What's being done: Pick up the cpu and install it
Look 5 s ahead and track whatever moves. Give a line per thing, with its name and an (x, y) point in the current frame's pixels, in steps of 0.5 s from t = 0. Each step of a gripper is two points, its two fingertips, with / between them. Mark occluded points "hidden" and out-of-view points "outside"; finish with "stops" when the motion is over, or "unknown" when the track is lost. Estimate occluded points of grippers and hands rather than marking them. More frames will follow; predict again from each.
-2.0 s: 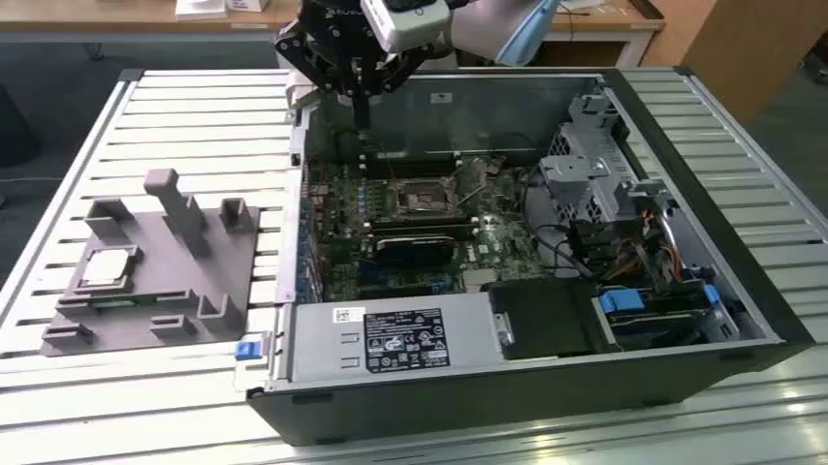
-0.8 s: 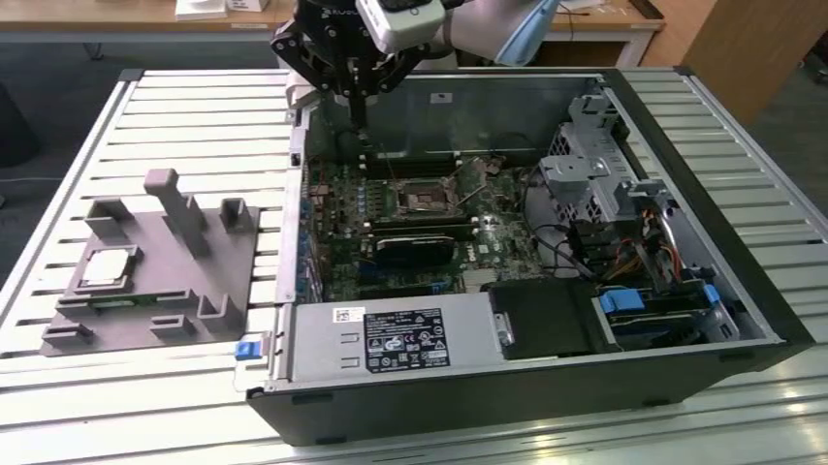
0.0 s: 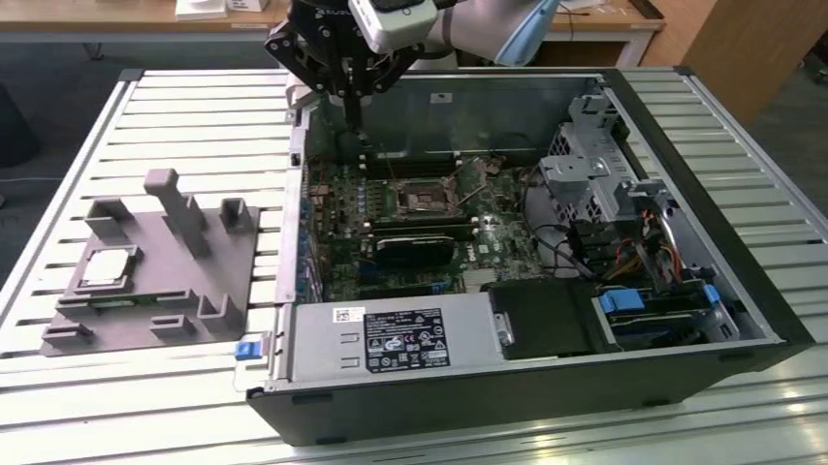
gripper: (358, 132)/(357, 132) (355, 132)/(355, 132) (353, 133)/(352, 133) (350, 133)/(350, 133) (347, 133)/(347, 133) (345, 133)/(344, 133) (343, 134)/(342, 134) stops

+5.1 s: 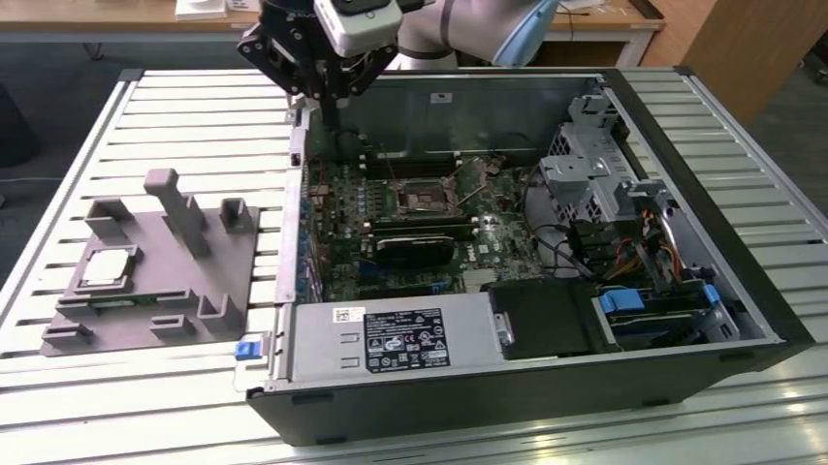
gripper: (336, 135)/(335, 135) (335, 135)/(334, 135) (333, 135)/(333, 135) (332, 135)/(331, 135) (329, 136)/(328, 136) (324, 136)/(324, 136) (319, 136)/(319, 136) (313, 137)/(313, 137) (308, 137)/(307, 137) (303, 138)/(302, 138) (297, 138)/(296, 138)

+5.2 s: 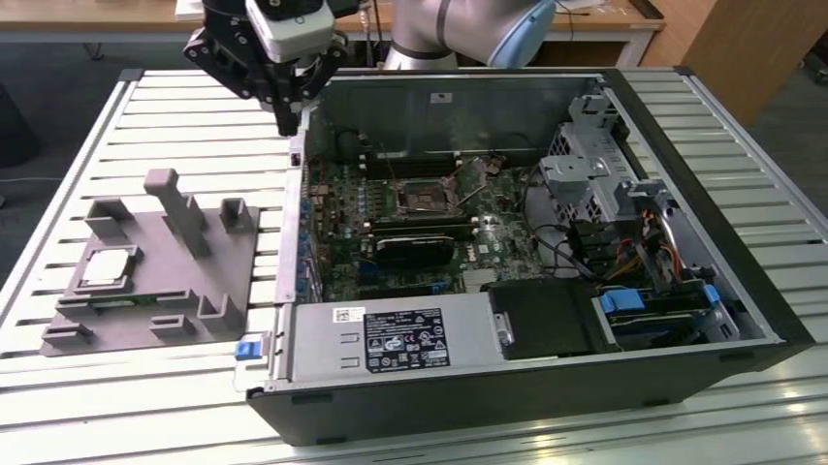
gripper: (294, 139)/(294, 139) (289, 139)/(288, 139) (283, 140)/(282, 140) (274, 141)/(273, 141) (263, 142)/(262, 142) (243, 142)/(242, 142) (223, 143)/(222, 143) (209, 144)/(208, 144) (196, 145)/(196, 145) (185, 146)/(184, 146) (174, 146)/(174, 146)

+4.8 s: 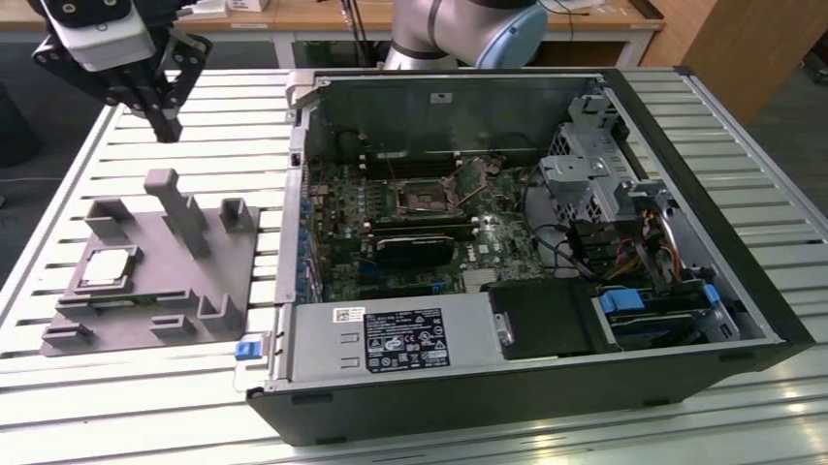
gripper: (179, 146)/(178, 146) (168, 147)/(167, 147) (157, 148)/(157, 148) (143, 149)/(142, 149) (121, 150)/(121, 150) (97, 151)/(96, 151) (72, 153)/(71, 153) (47, 154)/(46, 154) (22, 156)/(21, 156) (1, 157)/outside outside

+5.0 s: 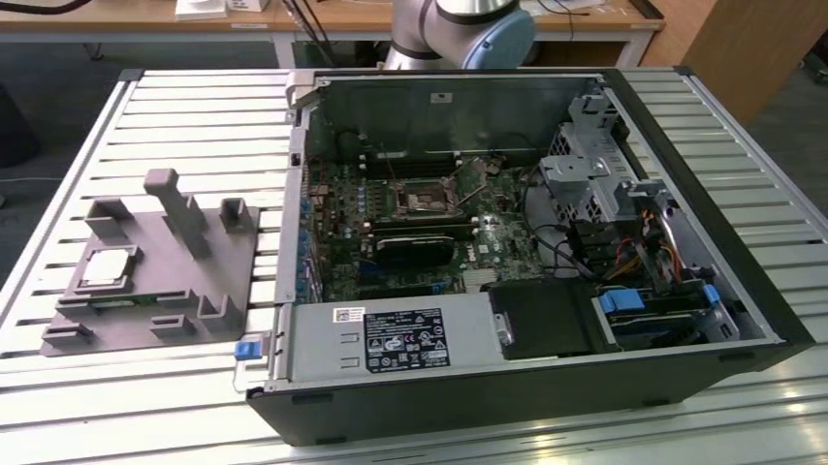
gripper: outside outside outside outside (4, 177)/(4, 177) (10, 182)/(9, 182) (16, 187)/(15, 187) (32, 191)/(11, 192) (48, 195)/(6, 198) (61, 199)/(2, 203) (68, 204)/(6, 208)

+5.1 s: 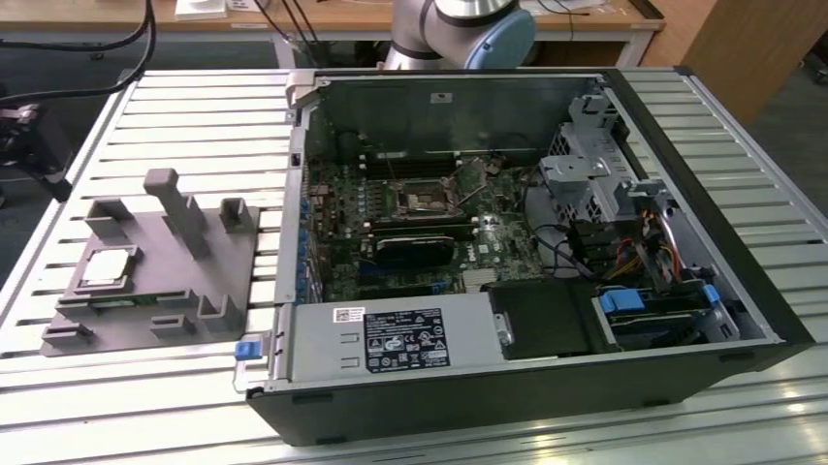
gripper: (69, 205)/(7, 209) (74, 208)/(13, 212) (78, 215)/(17, 219) (82, 221)/(22, 225) (89, 226)/(29, 229) (94, 231)/(36, 234) (99, 235)/(41, 239) (103, 240)/(46, 244) (108, 245)/(52, 248) (112, 249)/(57, 253) (115, 254)/(61, 258)

